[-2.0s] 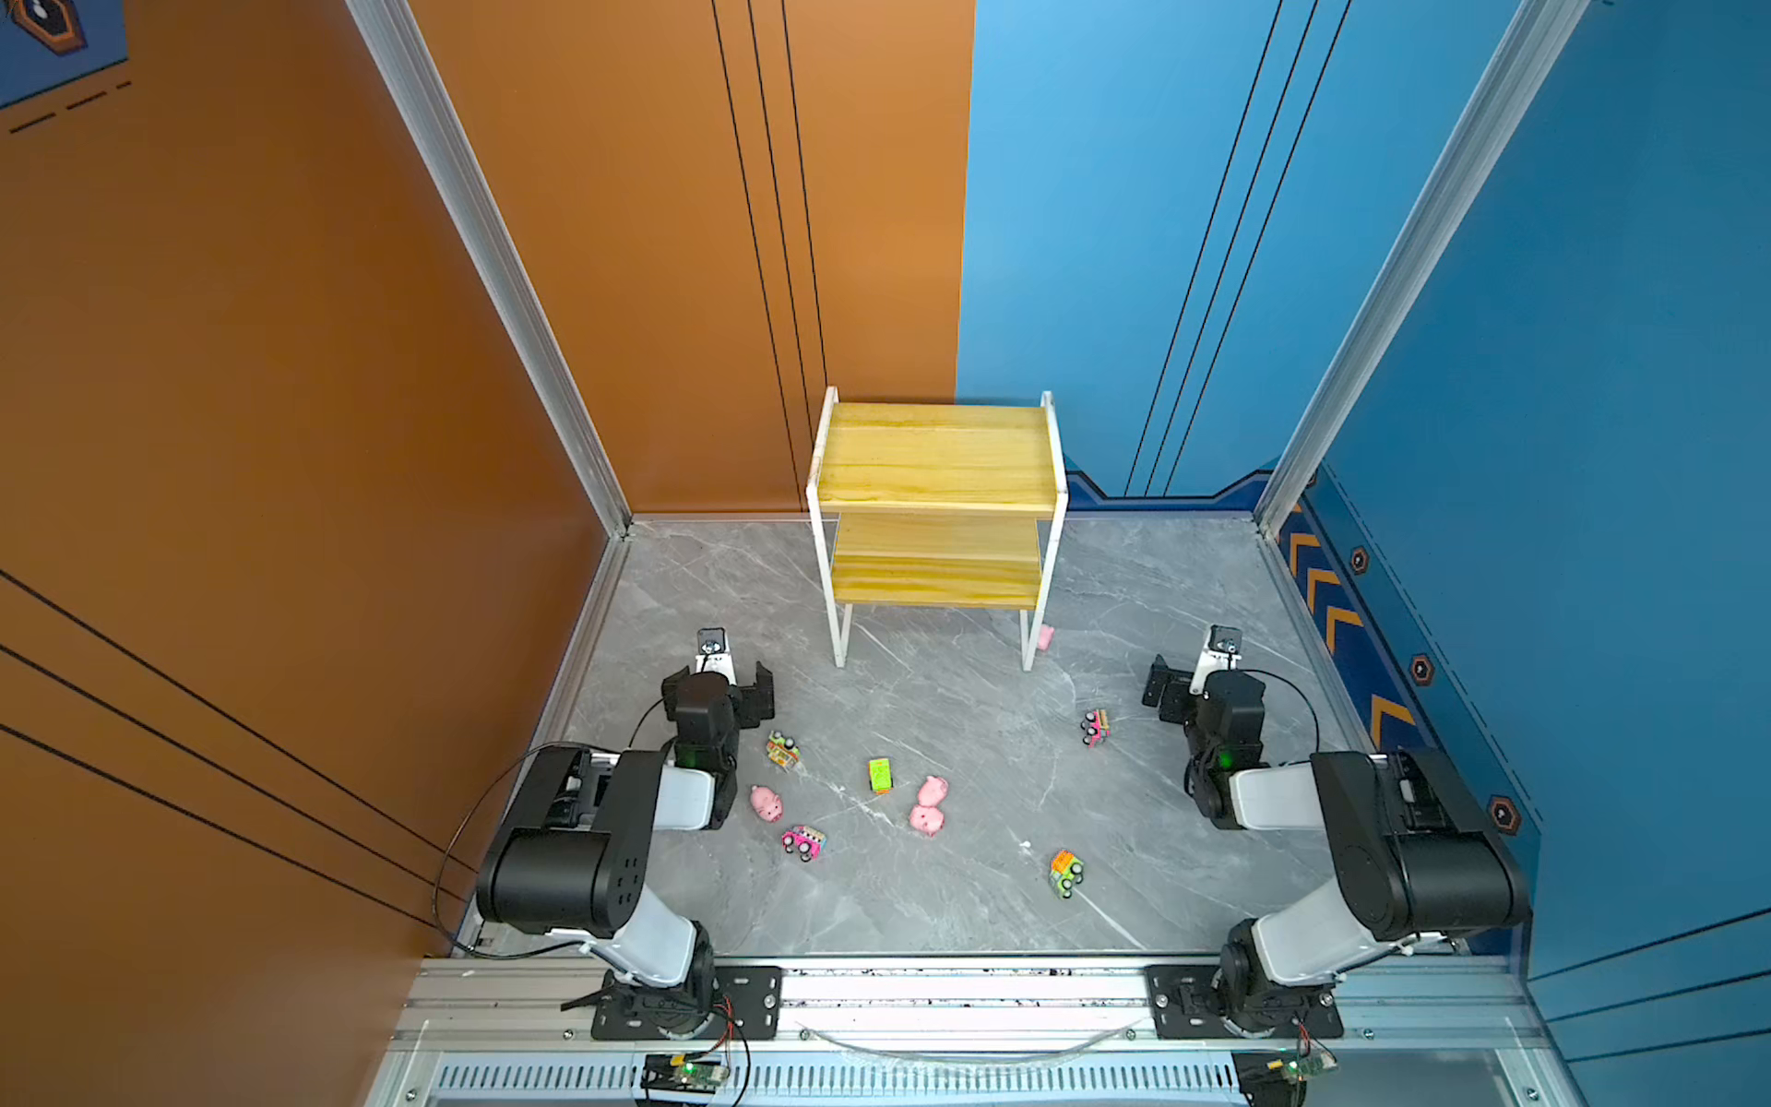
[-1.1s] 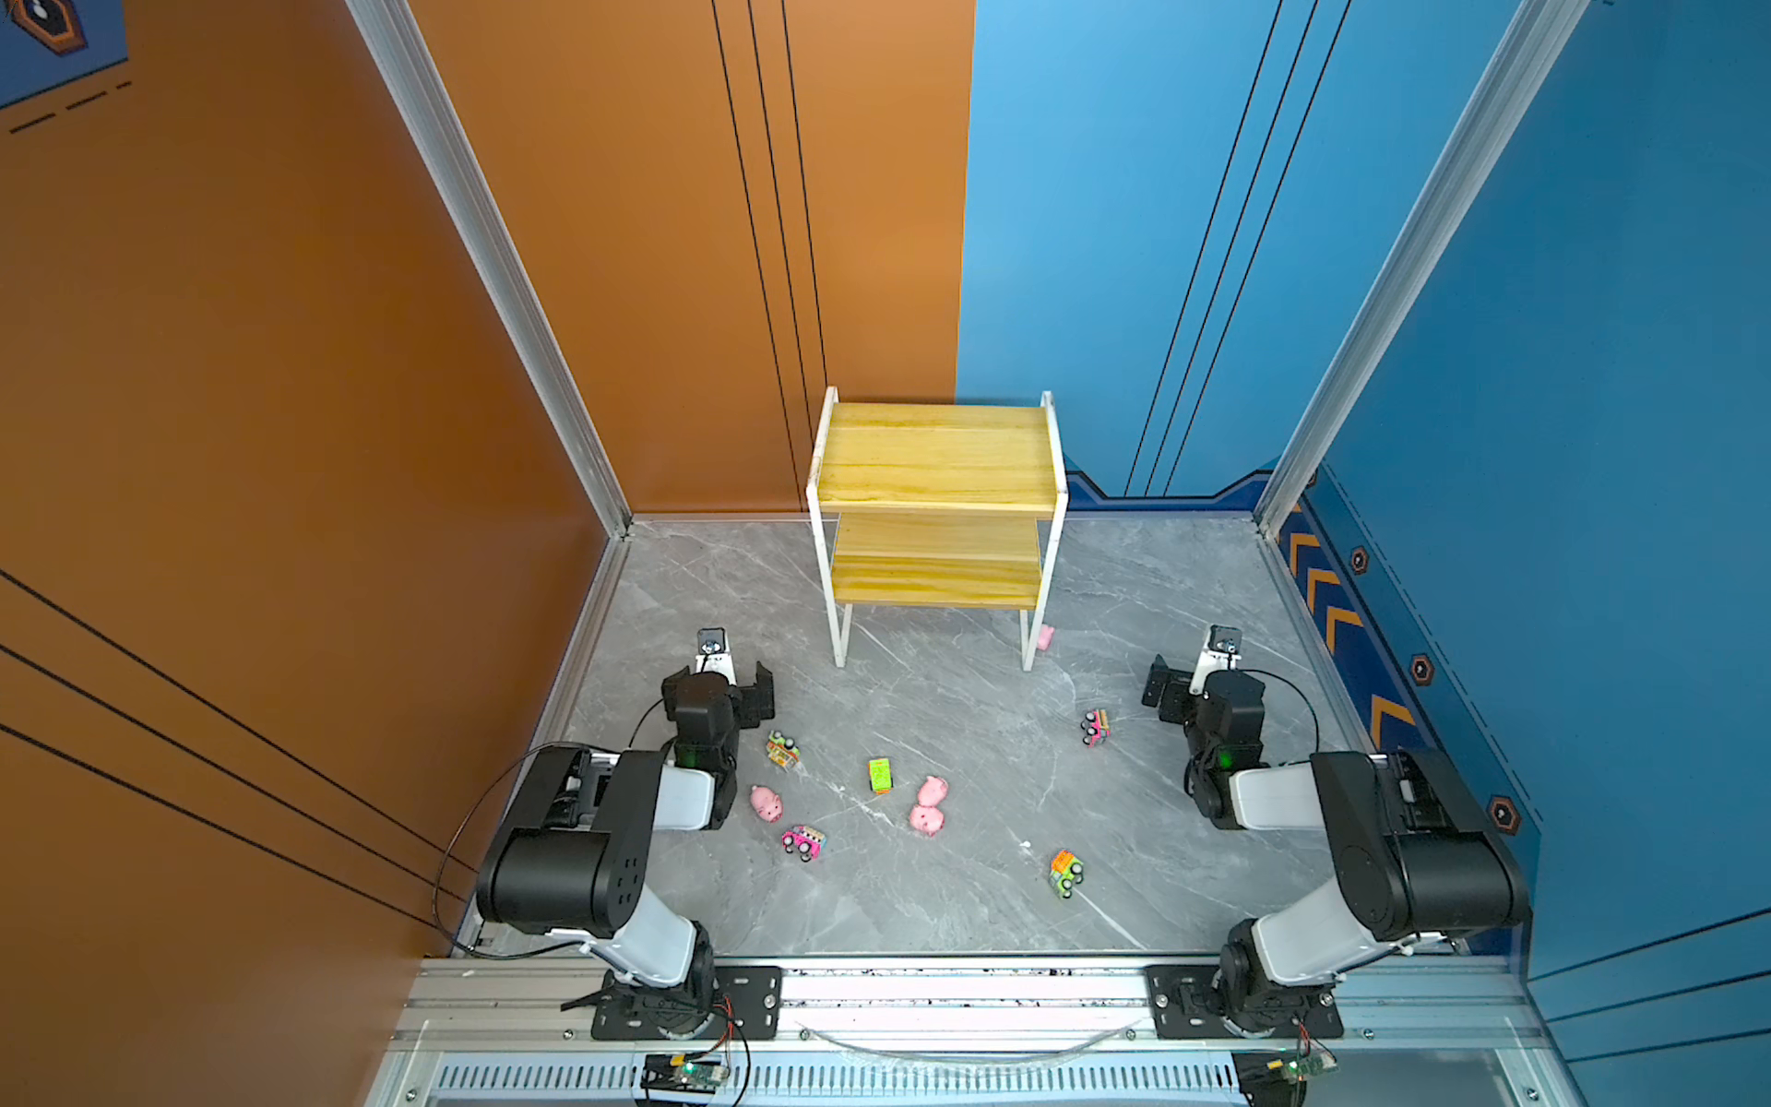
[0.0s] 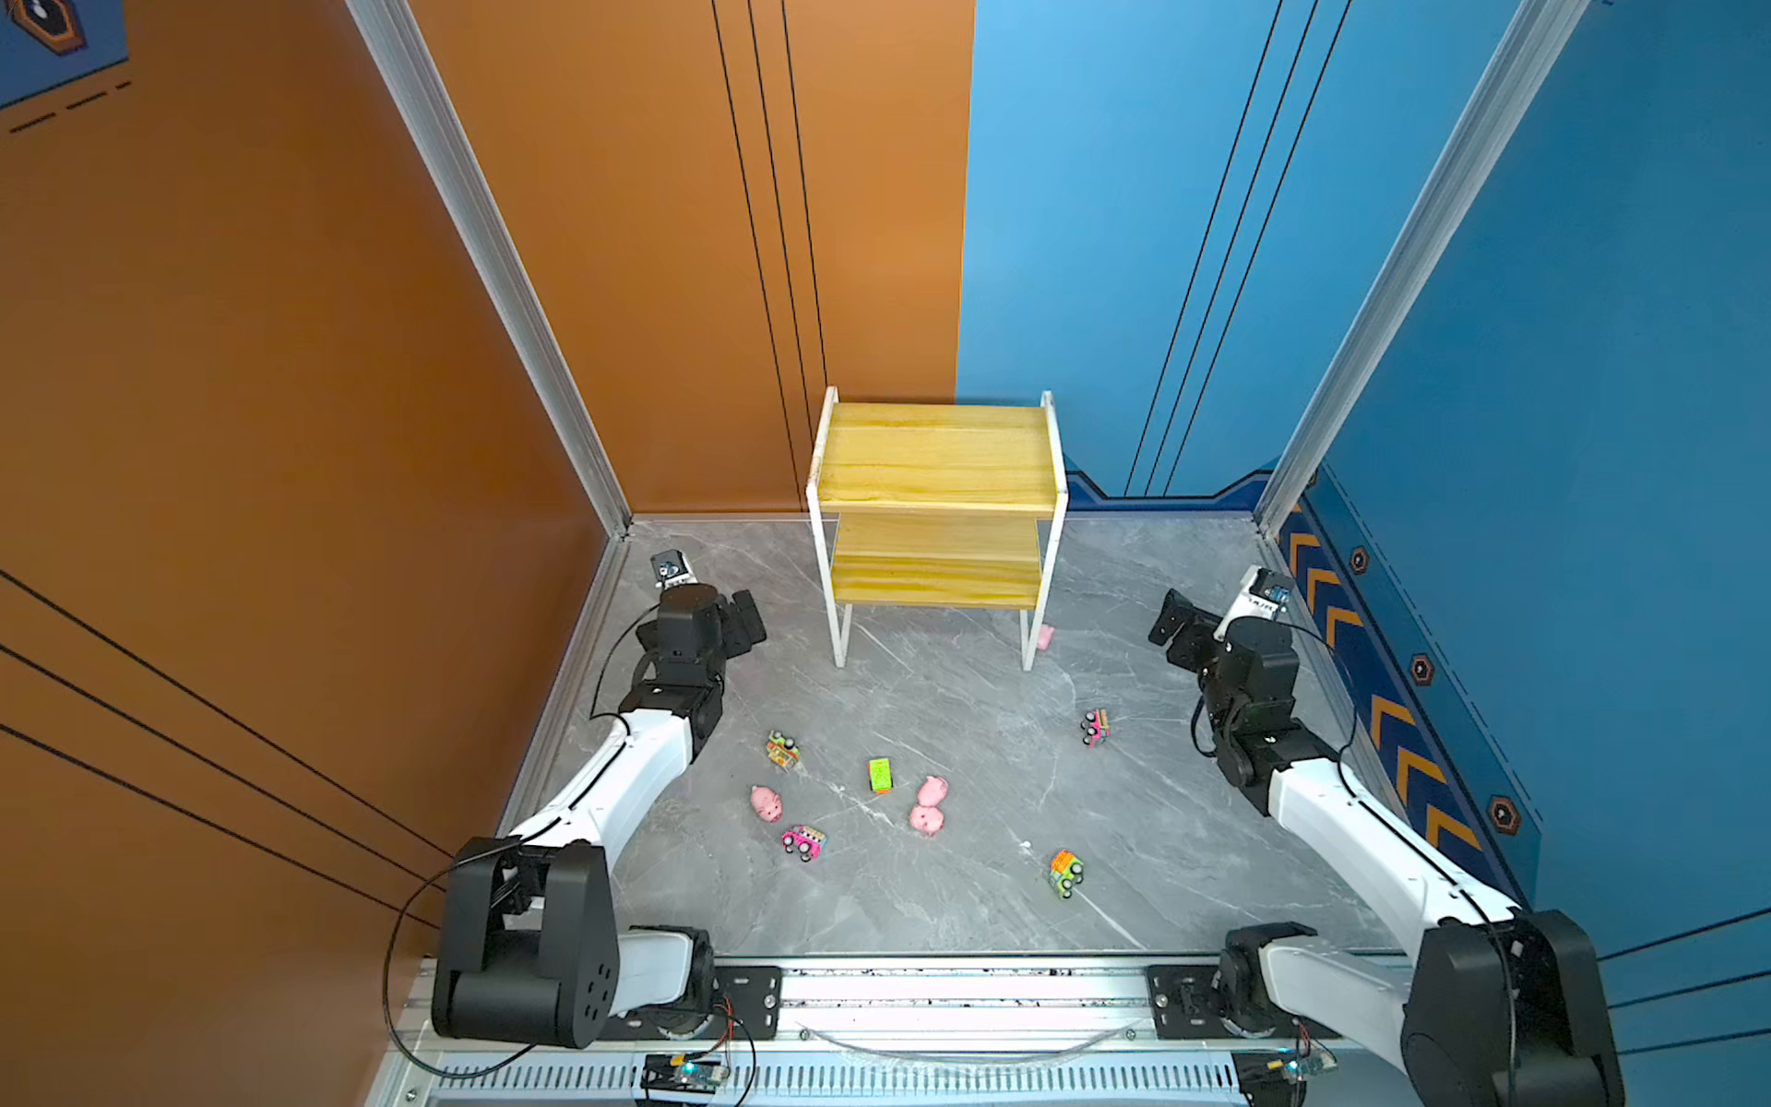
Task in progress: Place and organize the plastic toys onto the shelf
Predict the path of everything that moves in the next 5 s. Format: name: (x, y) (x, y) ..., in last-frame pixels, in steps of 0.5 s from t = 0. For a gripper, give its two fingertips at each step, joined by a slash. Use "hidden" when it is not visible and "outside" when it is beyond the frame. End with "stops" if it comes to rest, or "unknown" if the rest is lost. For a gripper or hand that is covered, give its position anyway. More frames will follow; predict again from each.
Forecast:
wooden shelf with white frame: (938, 515) (938, 515) (910, 506) (885, 498) (885, 498) (889, 496) (906, 488) stops
robot's left gripper: (676, 620)/(742, 597) (731, 672)/(785, 639) (750, 674)/(802, 640) (752, 657)/(802, 624) (780, 628)/(815, 609) (805, 609)/(826, 599) (826, 611)/(846, 604) (816, 616)/(859, 604) (784, 620)/(850, 616) (788, 653)/(854, 665) (792, 658)/(856, 670)
robot's right gripper: (1168, 594)/(1234, 621) (1070, 605)/(1117, 639) (1027, 590)/(1072, 625) (1001, 559)/(1044, 591) (1008, 598)/(1055, 612) (978, 606)/(1015, 604) (1004, 558)/(1032, 559) (1028, 563)/(1059, 566) (1049, 607)/(1089, 620) (1034, 614)/(1072, 630) (1033, 627)/(1053, 635)

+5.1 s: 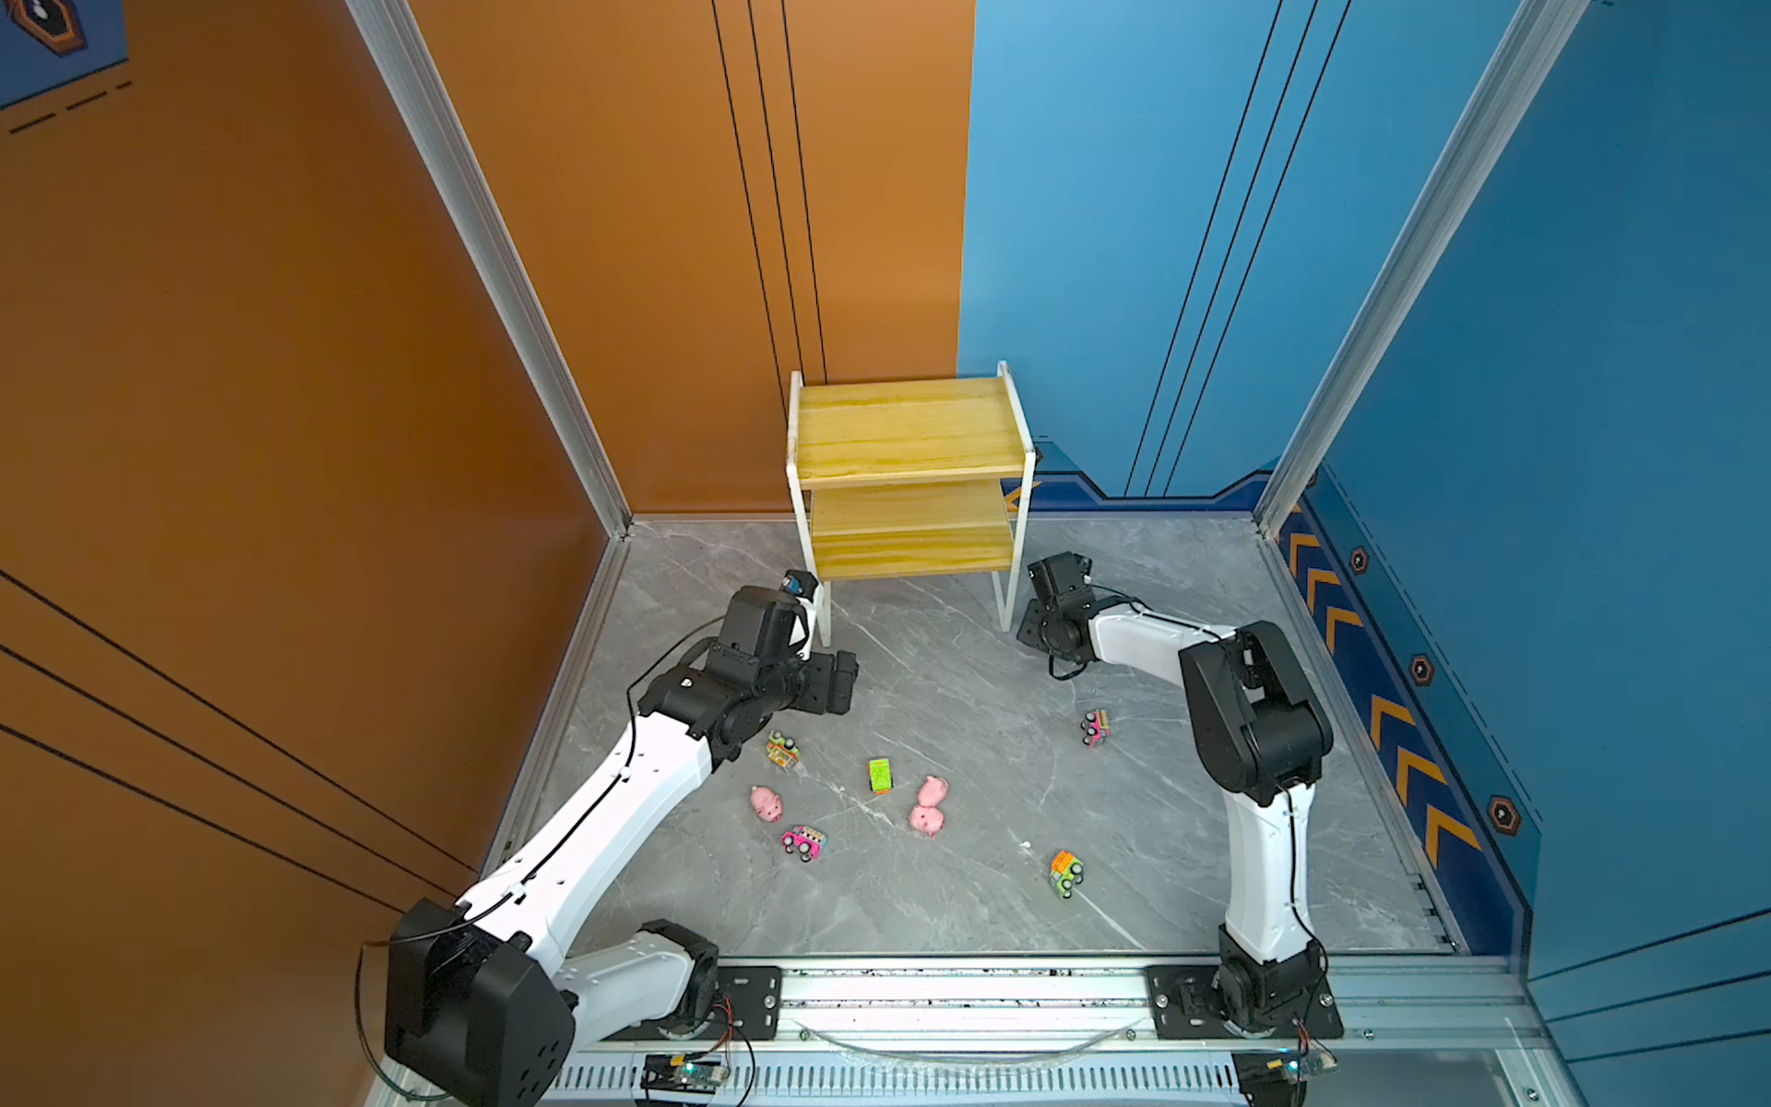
robot's left gripper: (792, 659)/(856, 670) (800, 662)/(862, 672) (808, 665)/(869, 676) (824, 679)/(884, 691) (830, 679)/(889, 693) (865, 699)/(922, 737) (852, 680)/(910, 720) (834, 684)/(893, 721) (828, 681)/(888, 716) (837, 683)/(896, 722) (843, 688)/(901, 730)
robot's right gripper: (1035, 628)/(1051, 634) (1060, 656)/(1075, 660) (987, 730)/(1006, 727) (957, 743)/(996, 735) (981, 751)/(1021, 743) (1013, 724)/(1051, 722) (1020, 723)/(1056, 720) (1038, 708)/(1074, 707) (1029, 685)/(1069, 685) (1019, 695)/(1065, 693) (996, 696)/(1037, 692)

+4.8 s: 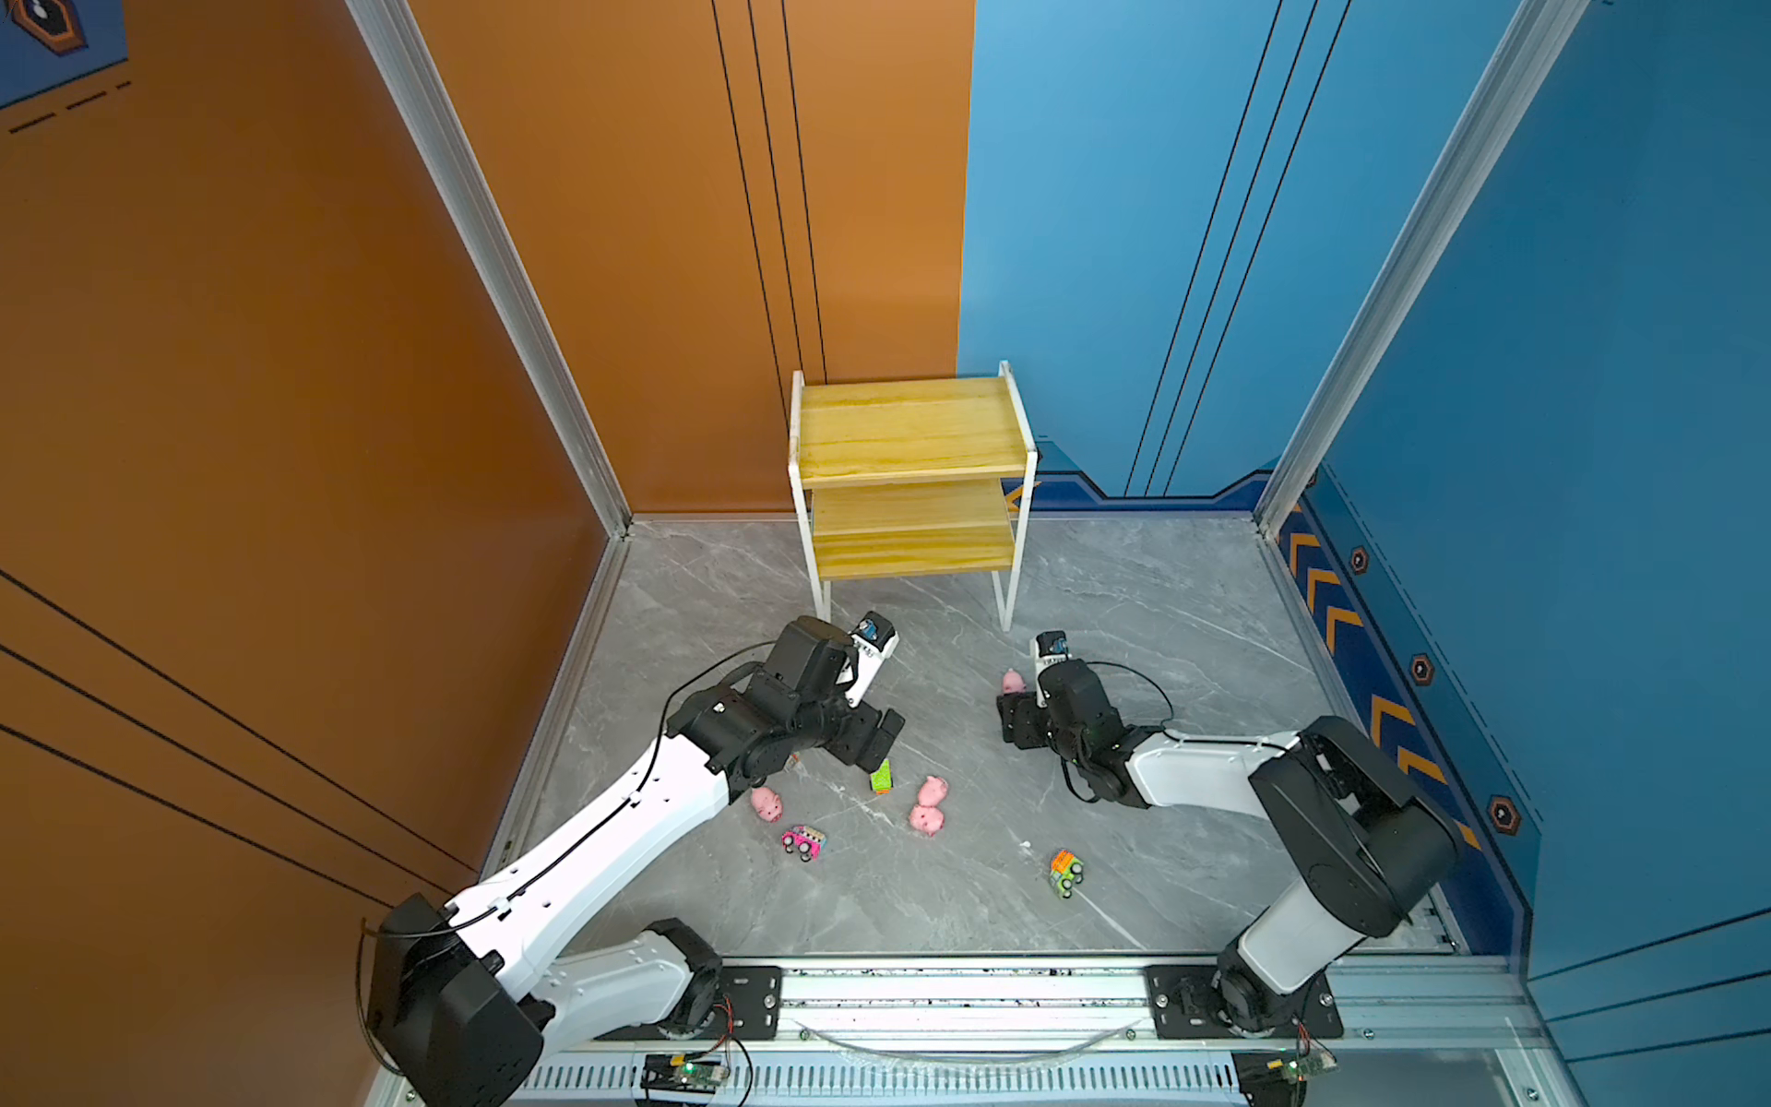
pink toy pig: (1013, 686) (1006, 673) (1000, 660) (929, 611) (865, 572) (839, 558) (827, 548) stops
robot's left gripper: (843, 685)/(901, 727) (843, 687)/(900, 730) (811, 672)/(872, 706) (698, 644)/(770, 650) (698, 645)/(769, 649) (704, 646)/(774, 649) (705, 646)/(775, 650) (708, 646)/(777, 650) (710, 646)/(779, 650) (713, 647)/(782, 651) (796, 665)/(862, 692)
robot's right gripper: (999, 701)/(1042, 696) (997, 691)/(1030, 688) (997, 671)/(1011, 669) (912, 605)/(928, 601) (858, 578)/(874, 574) (830, 567)/(847, 564) (816, 549)/(836, 545) (819, 543)/(843, 540) (816, 547)/(866, 539) (873, 612)/(931, 592) (947, 696)/(999, 681)

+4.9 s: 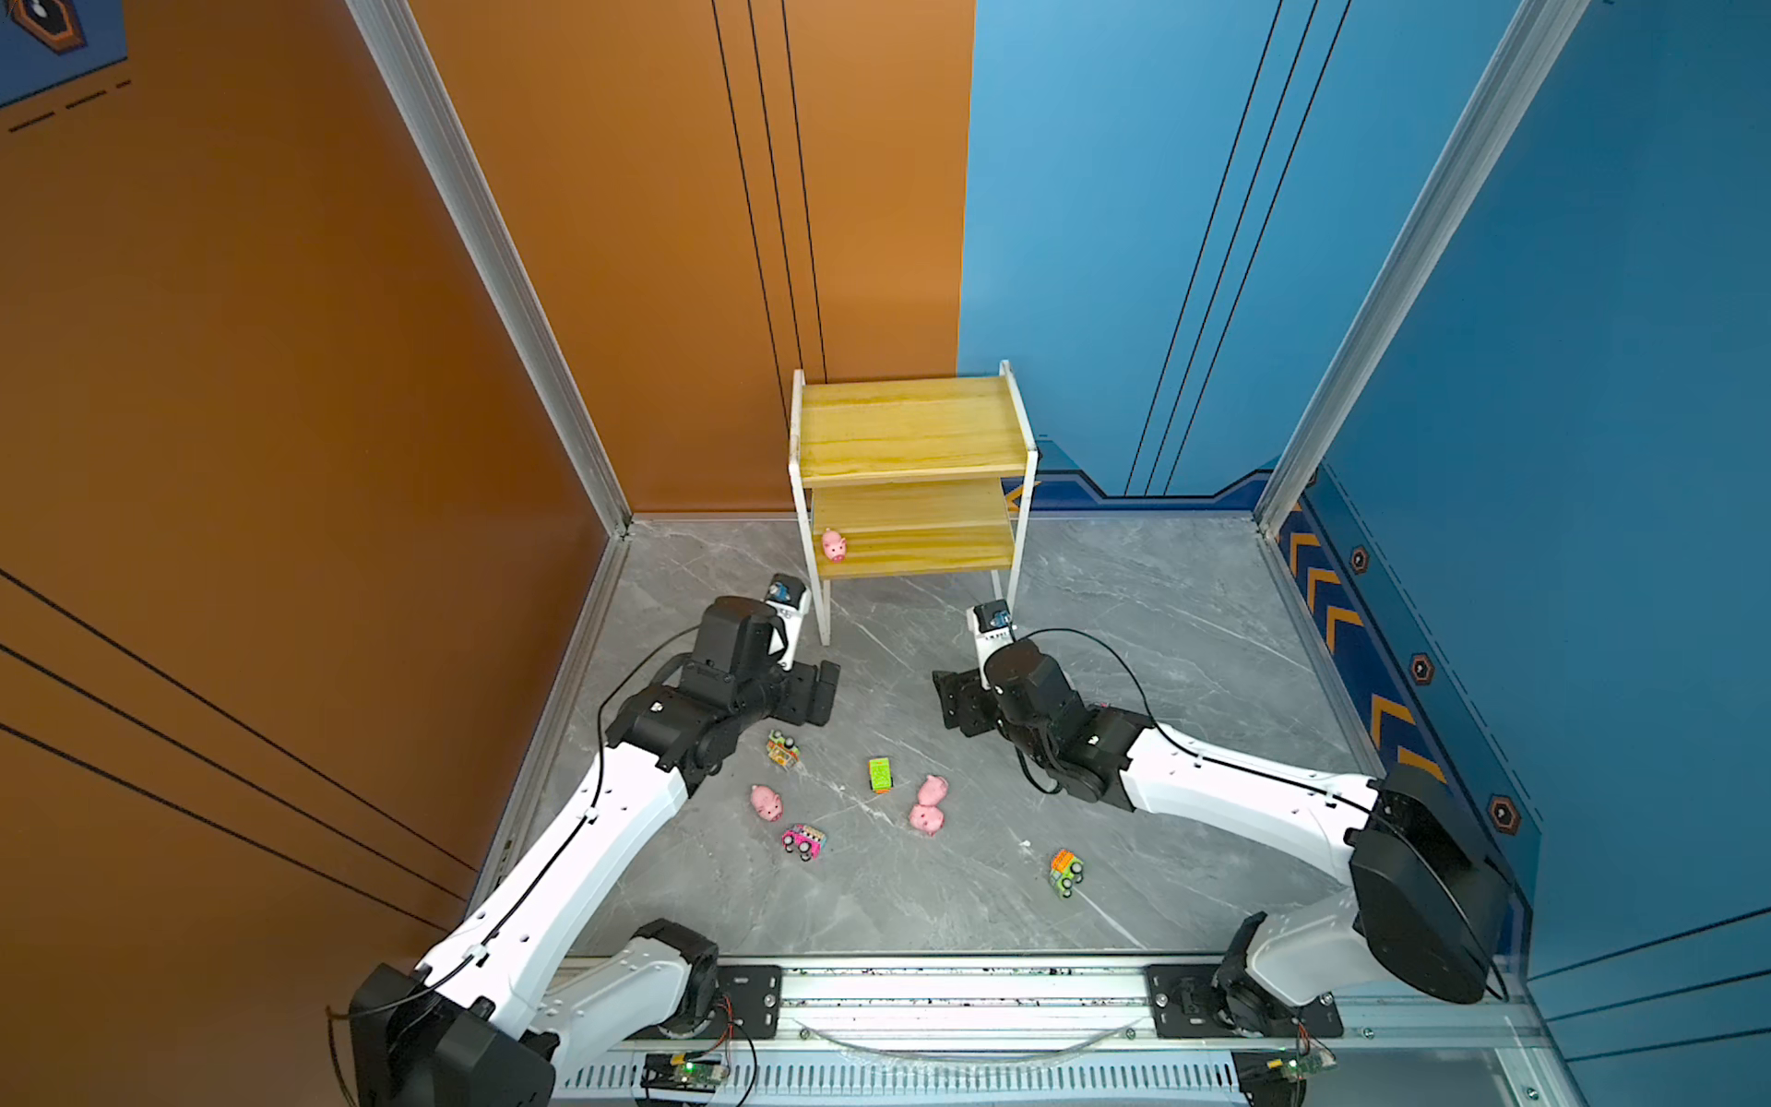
pink toy pig: (766, 803) (766, 803) (766, 803) (766, 803) hidden hidden (772, 789) hidden hidden hidden (812, 686)
robot's left gripper: (774, 656)/(841, 678) (815, 703)/(878, 731) (684, 748)/(745, 720) (671, 780)/(731, 741) (665, 781)/(725, 740) (657, 781)/(717, 738) (656, 779)/(716, 737) (655, 778)/(716, 736) (655, 778)/(716, 736) (655, 778)/(716, 736) (662, 766)/(724, 727)
robot's right gripper: (937, 679)/(989, 664) (972, 753)/(1020, 736) (824, 788)/(865, 757) (763, 826)/(802, 792) (760, 815)/(789, 791) (772, 790)/(791, 775) (777, 745)/(802, 729) (762, 811)/(793, 786) (759, 800)/(783, 782) (776, 789)/(787, 782) (803, 678)/(815, 671)

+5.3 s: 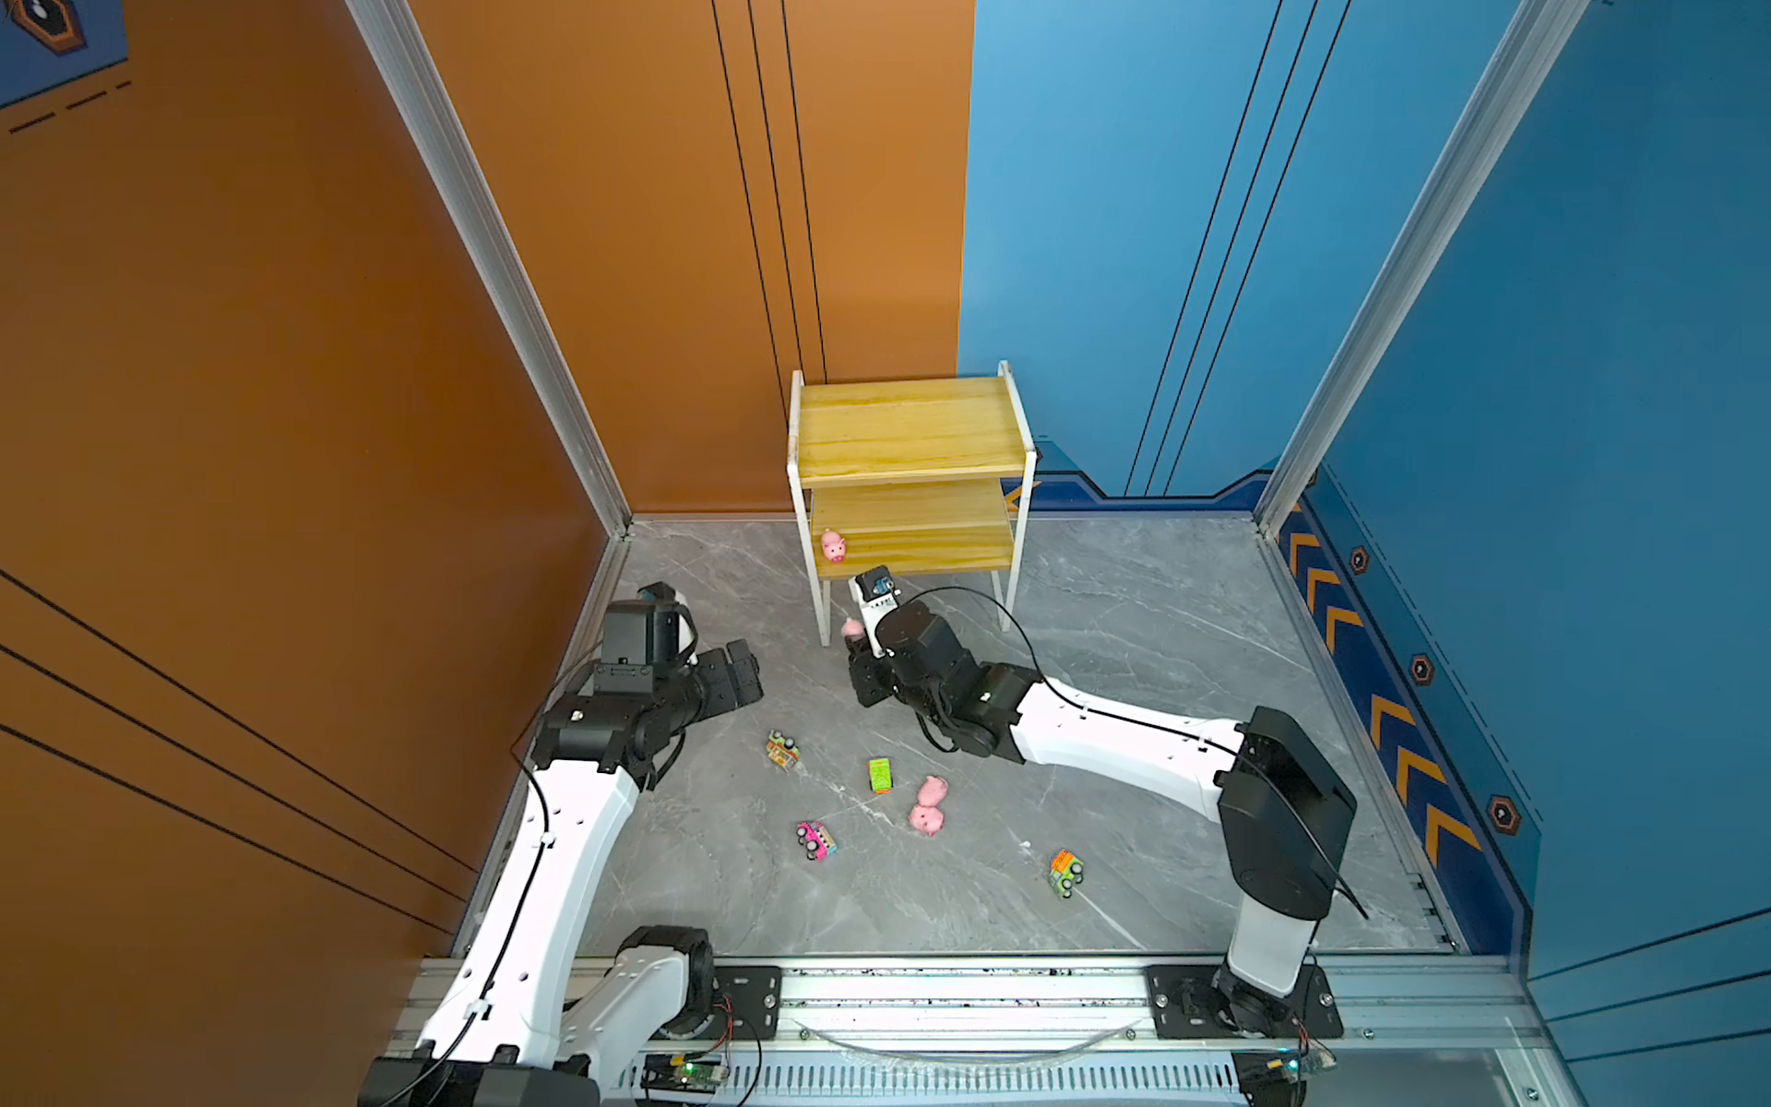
pink toy pig: (852, 631) (876, 567) (877, 551) hidden hidden hidden (866, 540) stops
robot's left gripper: (687, 684)/(758, 661) (742, 622)/(813, 631) (743, 626)/(812, 633) (733, 628)/(800, 628) (731, 627)/(799, 627) (728, 627)/(795, 625) (716, 627)/(782, 619) (757, 651)/(823, 649) (792, 717)/(857, 727) (801, 732)/(865, 744) (805, 734)/(869, 748)
robot's right gripper: (849, 639)/(862, 633) (873, 575)/(887, 570) (867, 548)/(882, 544) (858, 544)/(875, 540) (854, 541)/(879, 536) (849, 546)/(885, 537) (881, 575)/(930, 562) (926, 743)/(968, 723) (936, 794)/(971, 772) (933, 812)/(966, 796) (921, 831)/(940, 823)

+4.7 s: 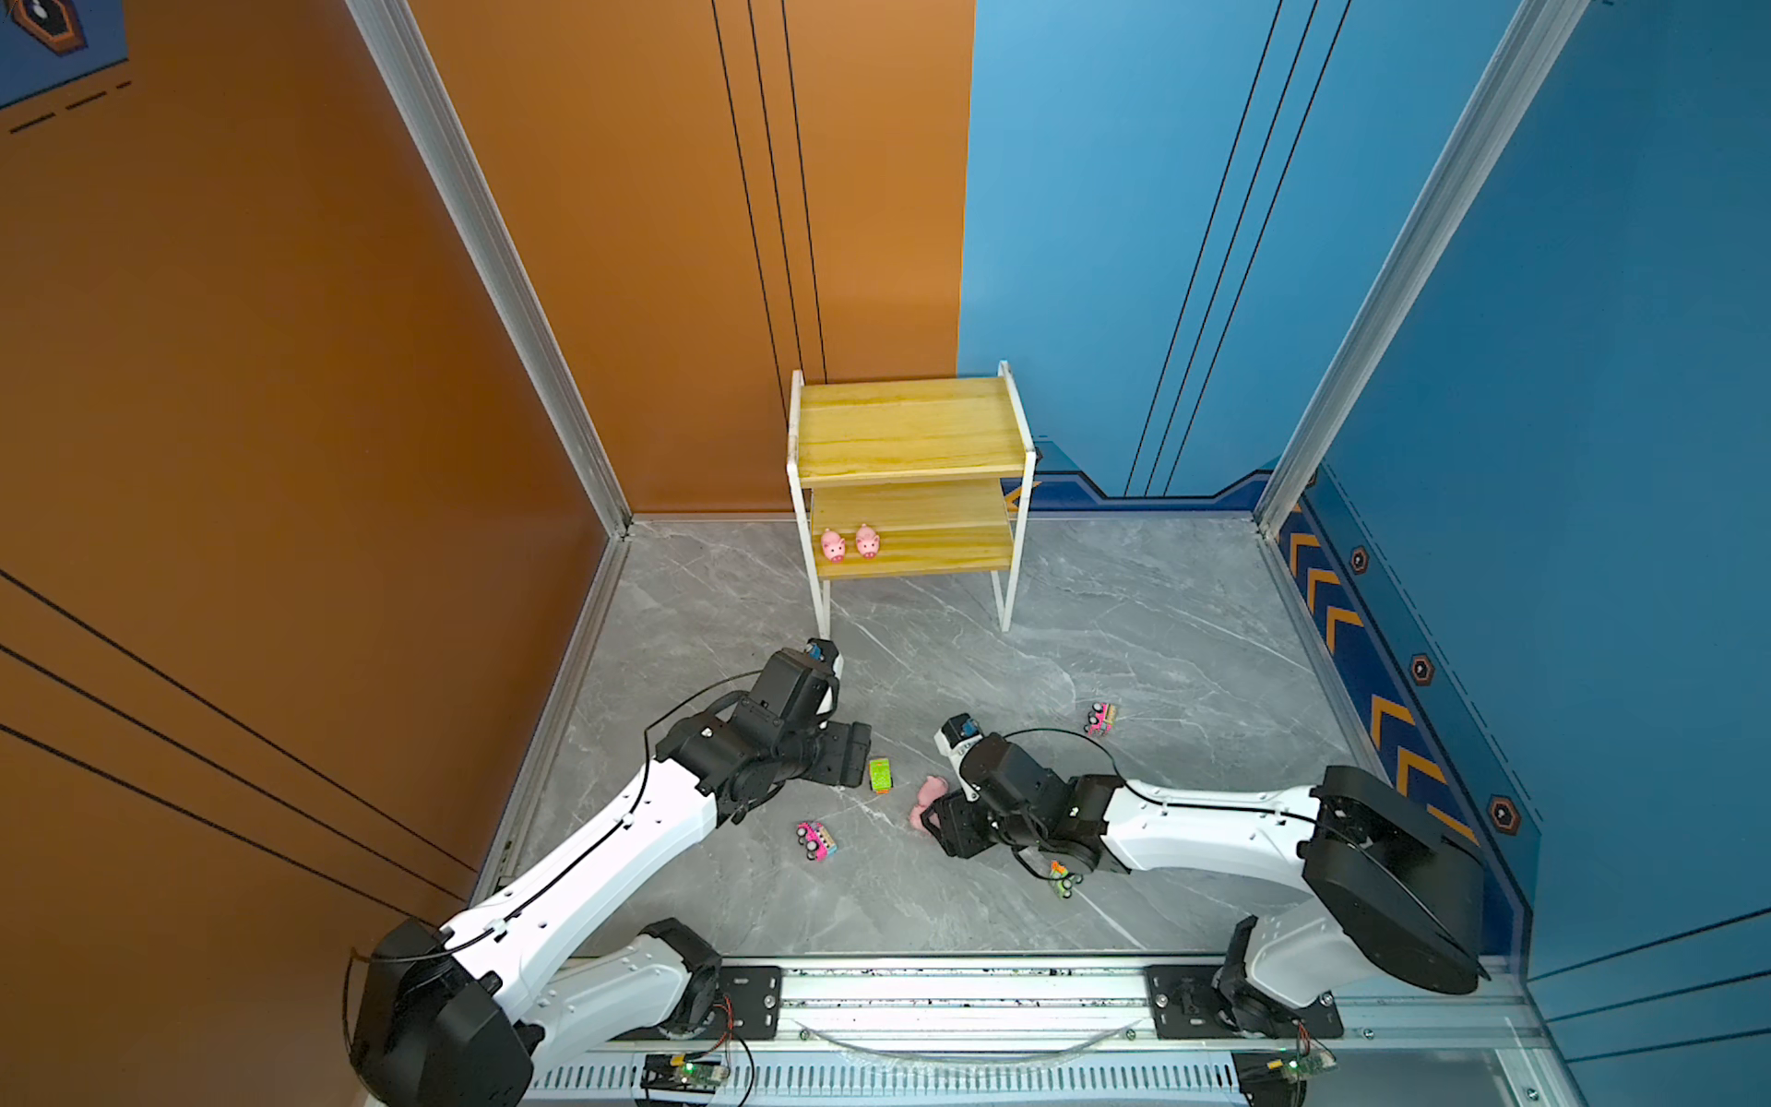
pink toy pig: (927, 819) (919, 816) hidden hidden hidden hidden (1007, 728) stops
robot's left gripper: (805, 734)/(868, 748) (805, 734)/(869, 748) (805, 733)/(869, 748) (804, 728)/(868, 744) (794, 723)/(858, 736) (792, 723)/(856, 734) (794, 724)/(858, 735) (897, 712)/(968, 726) (976, 741)/(1029, 737) (994, 733)/(1040, 730) (990, 724)/(1033, 722)
robot's right gripper: (923, 822)/(954, 807) (922, 826)/(933, 822) (966, 768)/(974, 765) (1032, 725)/(1040, 720) (1019, 728)/(1038, 713) (980, 740)/(1003, 723) (988, 702)/(1019, 692) (1125, 667)/(1169, 678) (1195, 652)/(1235, 673) stops

